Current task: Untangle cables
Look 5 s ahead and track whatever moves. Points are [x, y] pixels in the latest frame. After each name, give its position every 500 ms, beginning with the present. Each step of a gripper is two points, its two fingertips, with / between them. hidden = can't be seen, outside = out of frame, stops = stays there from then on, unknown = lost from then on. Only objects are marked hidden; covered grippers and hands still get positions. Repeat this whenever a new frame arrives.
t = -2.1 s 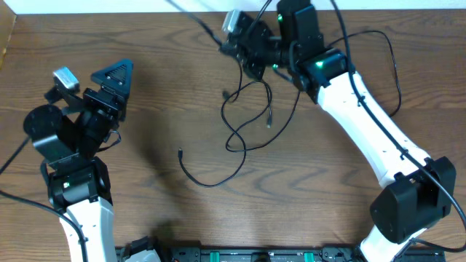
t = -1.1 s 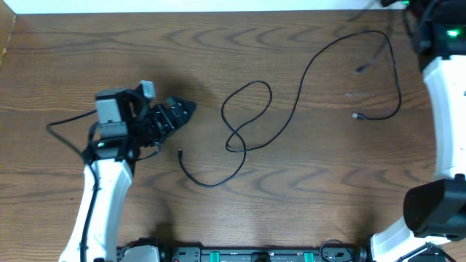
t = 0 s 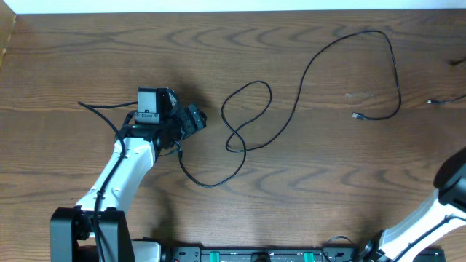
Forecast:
short black cable: [457, 86] [451, 102] [449, 106] [449, 106] [449, 106] [449, 106] [449, 106] [447, 95] [444, 81] [445, 69] [446, 67]
robot's right gripper: outside outside [463, 75]/outside outside [448, 87]/outside [421, 120]/[449, 145] [417, 140]/[436, 157] [433, 143]/[433, 143] [425, 126]/[425, 126] [458, 70]/[458, 70] outside

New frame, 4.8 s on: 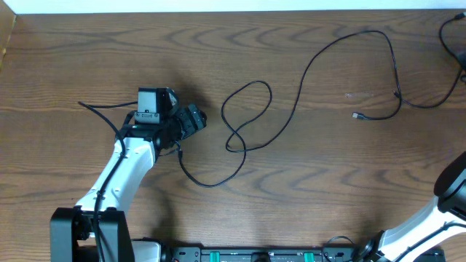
short black cable: [446, 67] [446, 67] [446, 67] [446, 67] [446, 67] [446, 67] [448, 71] [450, 74] stops
robot's right gripper: outside [444, 75]/[454, 82] [416, 103]/[433, 112] [407, 104]/[425, 102] [397, 98]/[412, 92] [396, 102]/[407, 97] [405, 113]/[417, 108] [412, 117]/[424, 113] [413, 116]/[428, 113] [416, 118]/[432, 114] [418, 125]/[431, 119]

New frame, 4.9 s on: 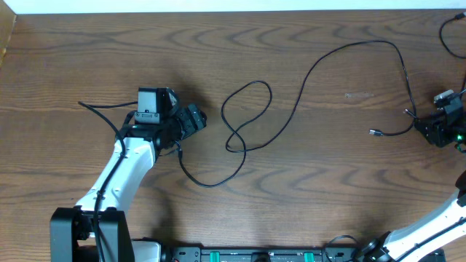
short black cable: [451, 76] [451, 74] [453, 65] [453, 65] [451, 73] stops
robot's right gripper: [417, 125]/[431, 118] [425, 125]/[425, 125] [439, 111]/[439, 111] outside outside [448, 87]/outside [447, 96]/outside [444, 105]/outside [436, 129]/outside [432, 129]/[465, 146] [433, 112]/[465, 127]

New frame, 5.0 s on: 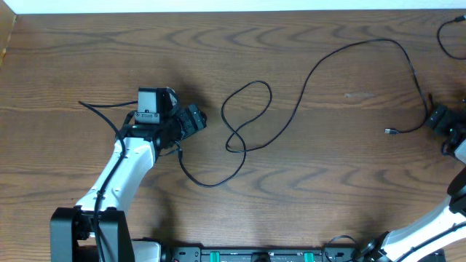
long black cable: [297, 113] [297, 113] [297, 113] [297, 113] [297, 113] [297, 113] [297, 113] [297, 113] [297, 113] [298, 113] [282, 108]
short black cable: [452, 71] [451, 64] [450, 57] [448, 53] stops
robot's right gripper: [433, 112]/[465, 127] [441, 96]/outside [447, 76]/outside [450, 65]/outside [441, 70]/[465, 85] [448, 66]/outside [408, 80]/[435, 99] [387, 119]/[412, 141] [391, 128]/[408, 145] [404, 134]/[410, 140] [386, 124]/[386, 124]

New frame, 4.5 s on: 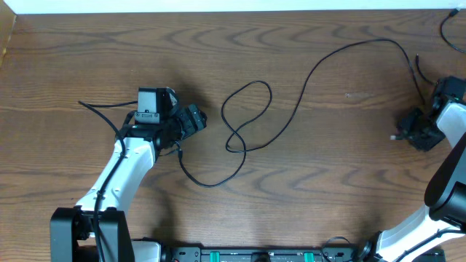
long black cable: [298, 113] [282, 108] [267, 104] [255, 100] [254, 100] [254, 100] [254, 100] [254, 100] [254, 100] [254, 100] [258, 95]
robot's left gripper: [180, 131]/[204, 118] [180, 131]/[204, 118] [180, 131]/[204, 118] [180, 131]/[204, 118] [180, 131]/[204, 118] [180, 131]/[204, 118] [180, 131]/[204, 118] [175, 122]/[202, 114] [153, 101]/[188, 103] stops
robot's right gripper: [404, 134]/[410, 140] [386, 124]/[386, 124] [315, 89]/[315, 89] [275, 88]/[291, 98] [250, 85]/[278, 89] [241, 113]/[266, 104] [242, 123]/[266, 110] [232, 139]/[259, 125] [233, 140]/[261, 126] [229, 151]/[253, 135] [229, 142]/[249, 128]

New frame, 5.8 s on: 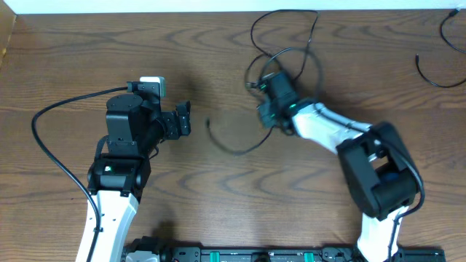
long black cable: [268, 80] [307, 62] [356, 55] [365, 54] [363, 53] [360, 54] stops
robot's right gripper: [271, 107]/[271, 107] [316, 85]/[316, 85] [369, 87]/[369, 87] [377, 86]/[377, 86] [368, 79]/[368, 79] [353, 69]/[375, 89] [373, 53]/[405, 71] [372, 59]/[405, 77] stops

